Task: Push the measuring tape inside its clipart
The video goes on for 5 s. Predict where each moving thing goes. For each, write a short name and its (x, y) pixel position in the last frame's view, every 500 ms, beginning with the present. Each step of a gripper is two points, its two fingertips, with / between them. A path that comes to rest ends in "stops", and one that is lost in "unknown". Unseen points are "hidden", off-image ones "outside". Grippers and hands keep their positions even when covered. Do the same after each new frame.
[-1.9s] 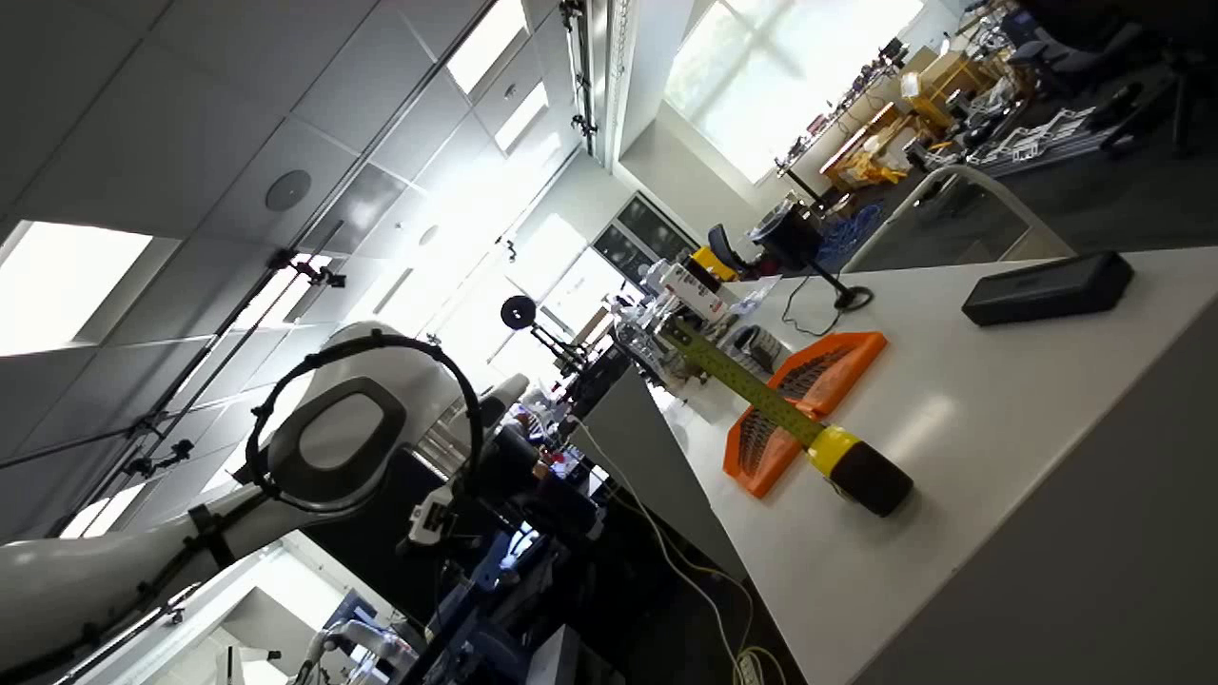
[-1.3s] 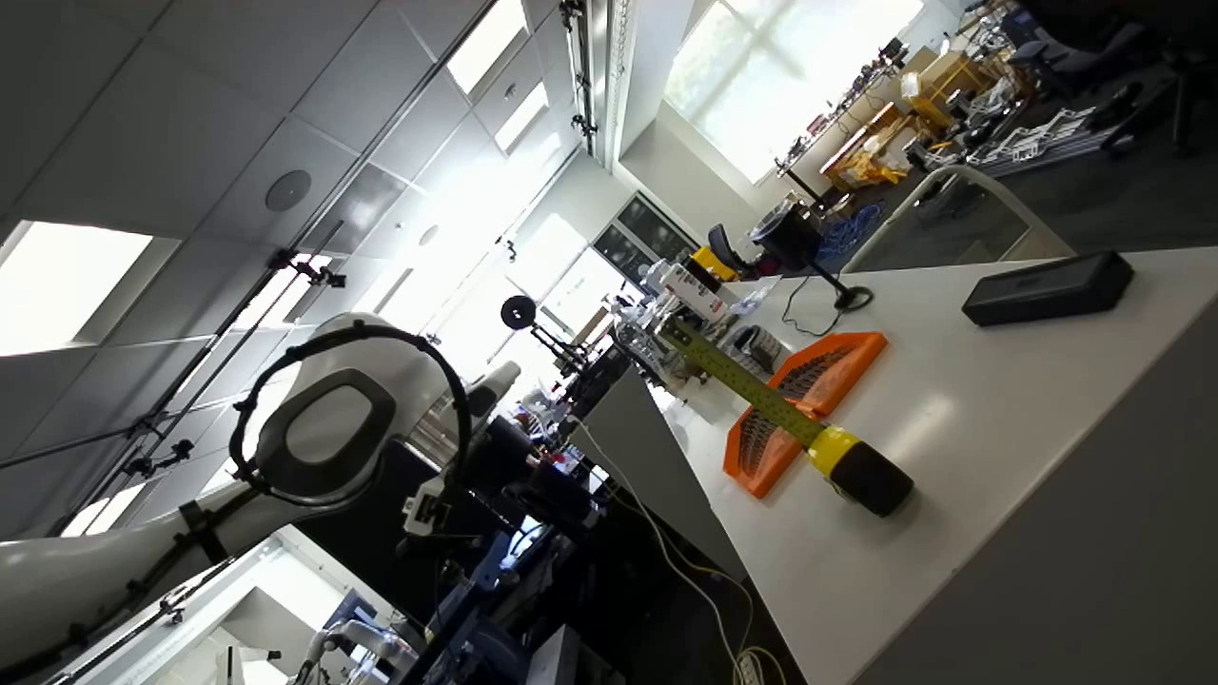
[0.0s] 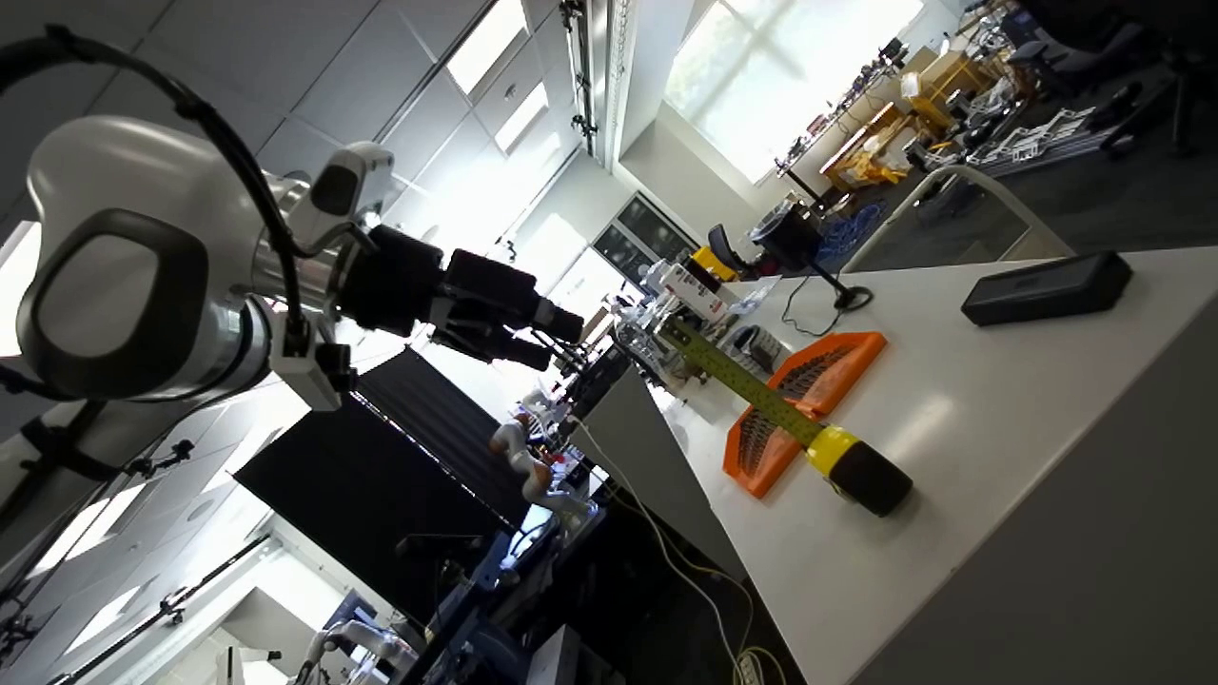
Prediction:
yellow and black tape measure: (814, 436) (814, 436) (814, 436) (814, 436) (814, 436) (814, 436) (814, 436) (814, 436) (824, 443) (847, 461) (849, 462)
gripper: (580, 329)/(551, 360) (610, 308)/(588, 331) (617, 294)/(614, 296) (620, 294)/(619, 295) (630, 300)/(629, 300) (638, 306)/(638, 306) (647, 317)/(647, 317) (654, 325)/(654, 325) (660, 330)/(659, 330) (661, 346)/(661, 346) (670, 366)/(669, 366)

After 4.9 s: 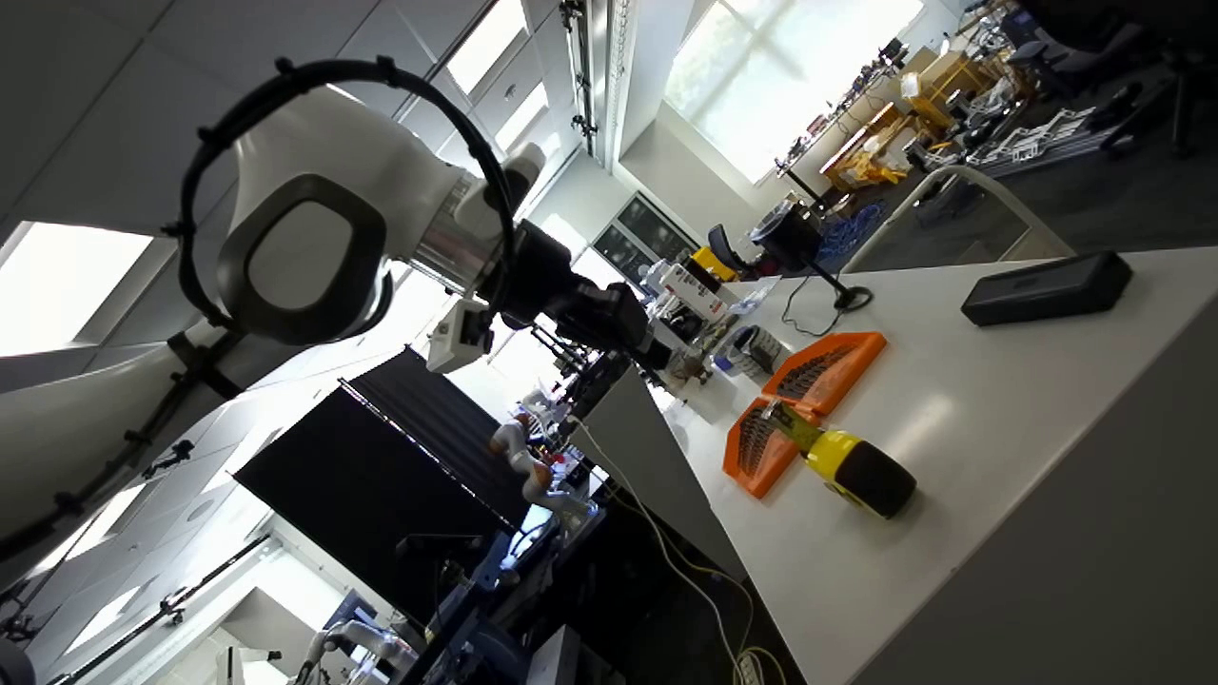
gripper: (666, 360)/(665, 360) (691, 380)/(690, 380) (741, 401)/(741, 401) (769, 401)/(768, 401) (774, 401)/(773, 401) (769, 402)/(769, 402) (772, 413)/(771, 413) (776, 424)/(776, 424) (783, 433)/(782, 433) (784, 438)/(784, 438) (792, 455)/(791, 455)

